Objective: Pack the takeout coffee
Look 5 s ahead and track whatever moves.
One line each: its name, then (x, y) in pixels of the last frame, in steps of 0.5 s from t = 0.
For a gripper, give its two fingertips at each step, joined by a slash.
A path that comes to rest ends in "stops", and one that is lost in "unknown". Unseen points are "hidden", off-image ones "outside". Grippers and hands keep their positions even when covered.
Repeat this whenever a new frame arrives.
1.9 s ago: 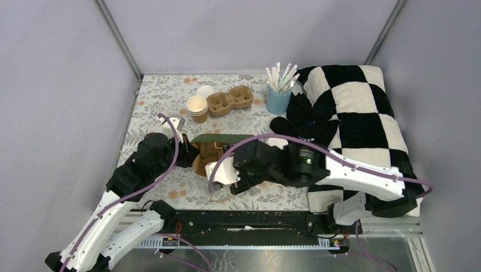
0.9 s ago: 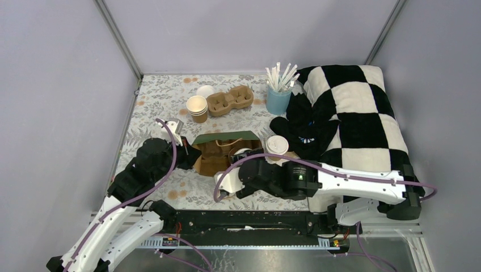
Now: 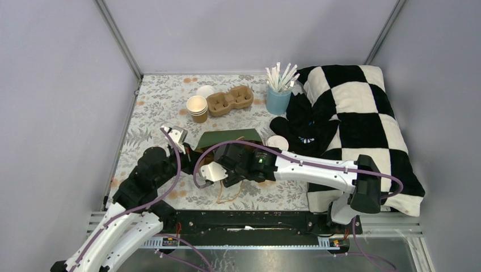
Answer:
green paper bag: (228, 153) (228, 152) (228, 151) (228, 150) (226, 148) (224, 147) (221, 146) (218, 144) (219, 144) (225, 149) (226, 155)
robot's right gripper: (239, 166)/(233, 147) (243, 155)/(238, 137) (241, 148)/(237, 130) (247, 149)/(242, 132) (242, 145)/(238, 128) (239, 146)/(237, 128) (234, 146)/(235, 129) (234, 143)/(231, 126) (230, 142)/(227, 125) (238, 161)/(237, 138) (245, 170)/(244, 148)

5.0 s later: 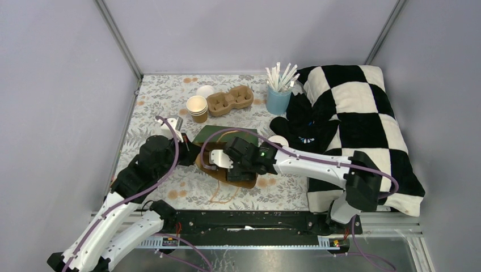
green paper bag: (226, 156) (227, 156) (225, 159) (222, 161) (220, 160) (219, 160) (217, 159) (218, 159) (218, 159) (218, 158) (223, 155)
lidded coffee cup: (277, 149) (277, 149) (277, 149) (277, 149) (277, 149) (277, 149) (277, 149) (278, 149) (278, 149) (279, 144) (269, 128)
robot's left gripper: (200, 147)/(200, 147) (201, 145)/(201, 145) (199, 147)/(199, 147) (192, 148)/(192, 148) (188, 148)/(188, 148) (188, 148)/(188, 148) (189, 148)/(189, 148) (190, 147)/(190, 147) (190, 146)/(190, 146) (191, 147)/(191, 147) (194, 146)/(194, 146)
robot's right gripper: (245, 170)/(244, 148) (238, 174)/(237, 149) (222, 170)/(224, 143) (264, 109)/(290, 86) (270, 133)/(290, 124) (271, 148)/(292, 143) (270, 149)/(290, 142) (270, 150)/(289, 143) (271, 150)/(287, 143) (273, 148)/(289, 141) (272, 130)/(288, 121)

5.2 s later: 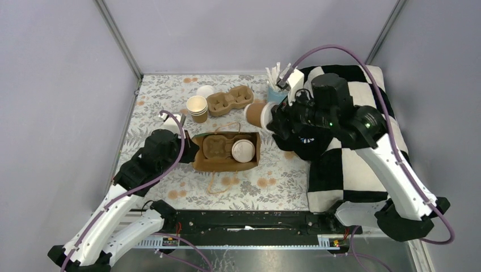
robot's right gripper: (266, 126)/(280, 110) (217, 161)/(219, 135) (231, 170)/(233, 146) (235, 177)/(231, 156) (230, 167)/(226, 150) (230, 155)/(229, 137) (223, 158)/(222, 140) (226, 160)/(227, 142) (223, 153)/(227, 136) (220, 157)/(224, 140) (227, 156)/(230, 139)

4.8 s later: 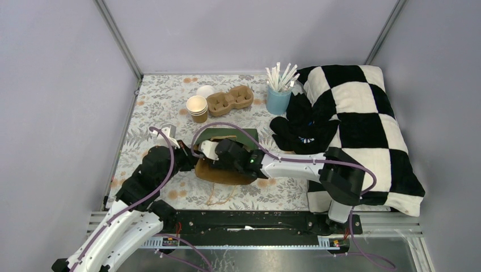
robot's right gripper: (225, 157)/(230, 141) (225, 155)/(227, 137) (224, 154)/(229, 137) (222, 153)/(231, 138) (220, 155)/(230, 140) (219, 156)/(229, 142) (218, 160)/(230, 143) (221, 167)/(233, 148) (223, 168)/(234, 149) (224, 163)/(236, 144) (220, 156)/(226, 147)

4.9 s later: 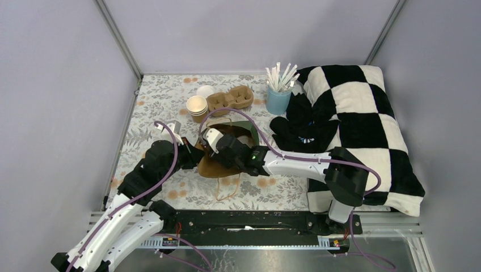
green paper bag: (227, 150) (224, 143) (223, 137) (222, 138) (220, 140) (218, 138) (217, 135) (215, 134) (210, 130) stops
lidded coffee cup: (243, 144) (237, 134) (235, 130) hidden hidden hidden (230, 135) (228, 135) hidden hidden hidden
white wrapped straw: (275, 85) (275, 85) (275, 85) (275, 85) (275, 85) hidden hidden (275, 85) (275, 85) (271, 81) (249, 53)
robot's left gripper: (204, 152)/(204, 152) (206, 153)/(206, 153) (203, 150)/(203, 150) (205, 151)/(205, 151) (202, 153)/(202, 153) (200, 150)/(200, 150) (189, 145)/(194, 143) (177, 140)/(192, 134) (172, 140)/(189, 133) (171, 140)/(188, 133) (166, 136)/(182, 128)
robot's right gripper: (222, 156)/(227, 147) (214, 151)/(220, 143) (209, 149)/(216, 142) (215, 151)/(224, 140) (218, 159)/(231, 141) (210, 146)/(227, 126) (251, 84)/(276, 74) (269, 82)/(286, 78) (274, 76)/(283, 73) (281, 71)/(281, 71) (277, 22)/(277, 22)

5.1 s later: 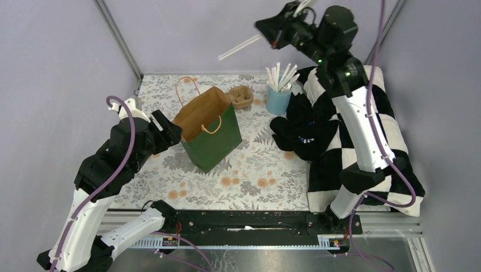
white wrapped straw: (243, 46) (204, 96) (197, 134) (197, 142) stops
white wrapped straw: (283, 82) (283, 82) (283, 82) (283, 82) (283, 82) (285, 72) (287, 60) (285, 53) (258, 79) (230, 105) (212, 122)
robot's left gripper: (164, 135)/(180, 127) (158, 134)/(174, 126) (158, 133)/(174, 125) (161, 133)/(177, 125) (162, 134)/(179, 126) (164, 135)/(180, 127) (164, 135)/(181, 127) (163, 135)/(180, 128) (161, 134)/(177, 127) (150, 121)/(168, 113) (119, 94)/(142, 86)
robot's right gripper: (254, 24)/(254, 24) (202, 76)/(202, 76) (204, 86)/(221, 75) (269, 68)/(283, 64) (276, 66)/(283, 64) (285, 64)/(292, 63) (288, 61)/(288, 61) (300, 13)/(300, 13) (215, 59)/(221, 55) (237, 78)/(263, 70) (326, 58)/(357, 60)

